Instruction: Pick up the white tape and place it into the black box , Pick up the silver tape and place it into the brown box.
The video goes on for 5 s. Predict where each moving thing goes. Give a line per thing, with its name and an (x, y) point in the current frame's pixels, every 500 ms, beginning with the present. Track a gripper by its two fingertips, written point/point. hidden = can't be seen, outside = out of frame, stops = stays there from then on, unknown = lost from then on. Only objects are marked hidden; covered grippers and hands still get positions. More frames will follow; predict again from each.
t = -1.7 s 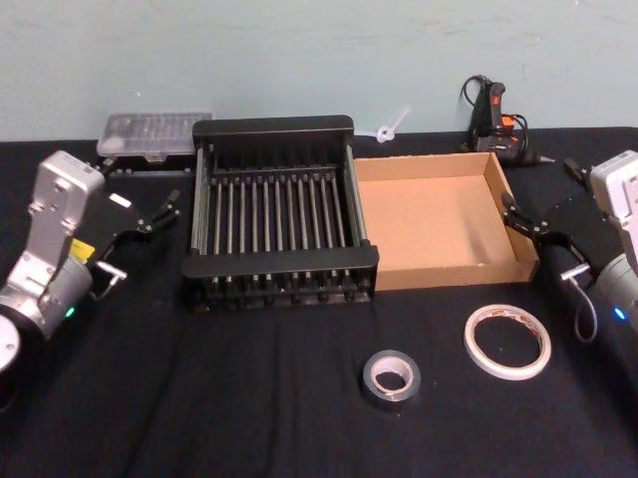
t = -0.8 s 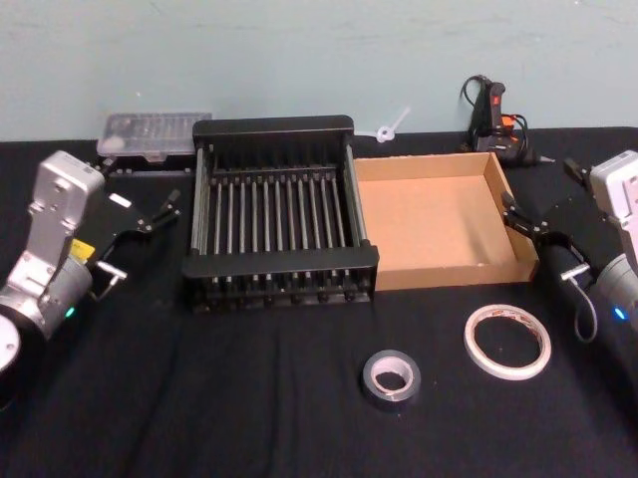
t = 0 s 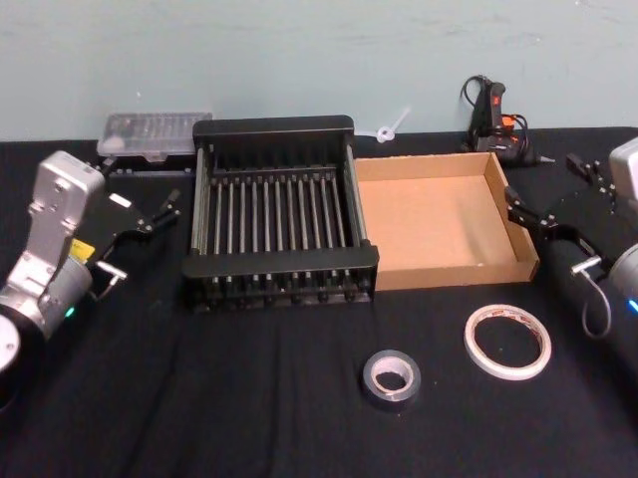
robot's right gripper: (508, 189)/(566, 161) (515, 220)/(567, 190) (504, 275)/(552, 246) (494, 304)/(538, 276) (496, 316)/(538, 288) (496, 323)/(538, 295) (496, 325)/(538, 297) (496, 324)/(538, 296) (497, 323)/(537, 297) (506, 317)/(527, 303) (517, 312)/(522, 309)

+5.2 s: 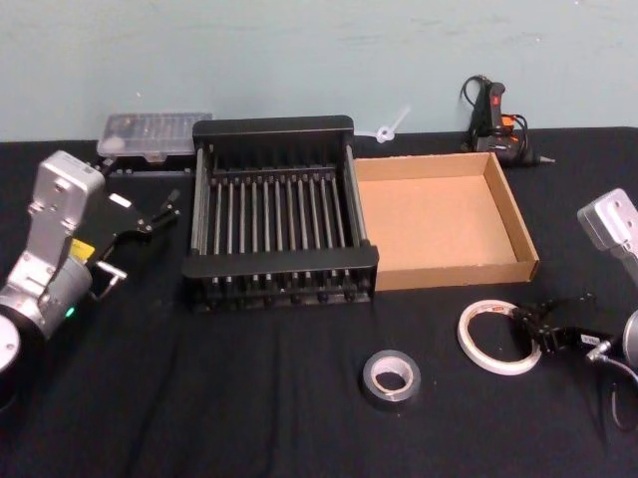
white tape roll: (500, 337) (500, 337) (496, 328) (479, 272) (439, 225) (377, 203) (332, 195) (321, 194) (312, 226) (306, 248) (306, 248)
robot's right gripper: (517, 312)/(522, 309) (517, 312)/(522, 309) (513, 302)/(518, 299) (504, 247)/(509, 244) (456, 192)/(461, 188) (392, 173)/(396, 169) (340, 167)/(344, 163) (337, 166)/(341, 161) (332, 169)/(344, 157) (322, 178)/(353, 148) (324, 179)/(362, 143)

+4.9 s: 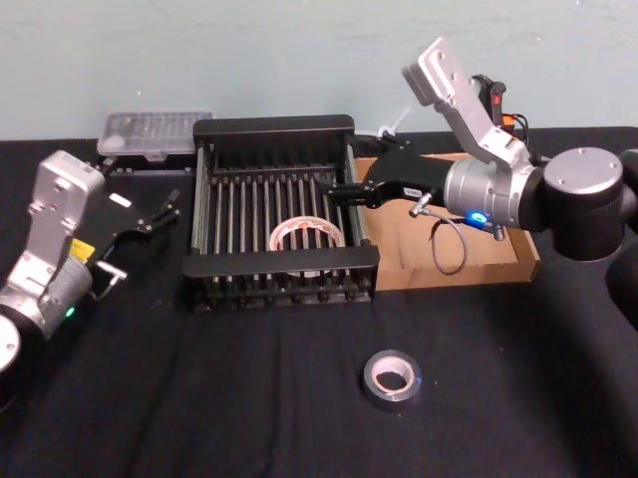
robot's right gripper: (321, 181)/(359, 145) (354, 178)/(394, 143) (396, 227)/(435, 187) (405, 298)/(441, 257) (396, 354)/(427, 310) (391, 365)/(421, 321) (387, 374)/(415, 330) (386, 377)/(414, 333) (386, 376)/(414, 332) (387, 374)/(413, 334) (394, 363)/(406, 343)

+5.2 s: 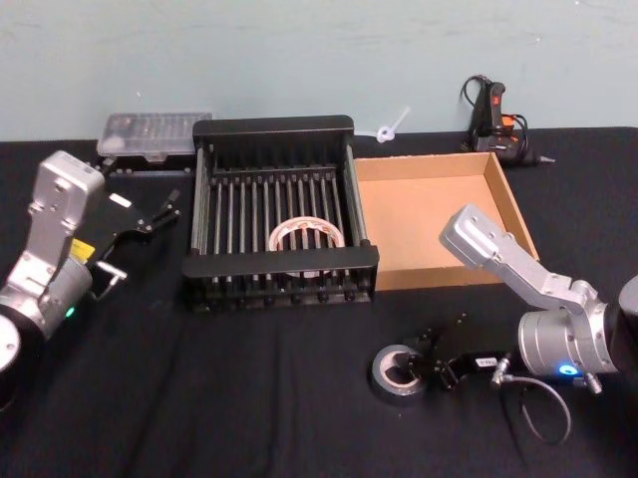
silver tape roll: (399, 374) (399, 375) (408, 329) (446, 243) (457, 212) (454, 212) (457, 215) (473, 226) stops
robot's right gripper: (397, 359)/(405, 347) (399, 357)/(404, 349) (410, 315)/(416, 308) (454, 226)/(462, 221) (465, 199)/(473, 195) (462, 200)/(470, 196) (459, 201)/(471, 195) (448, 206)/(480, 191) (443, 209)/(486, 188) (466, 171)/(516, 153) (500, 174)/(558, 153)

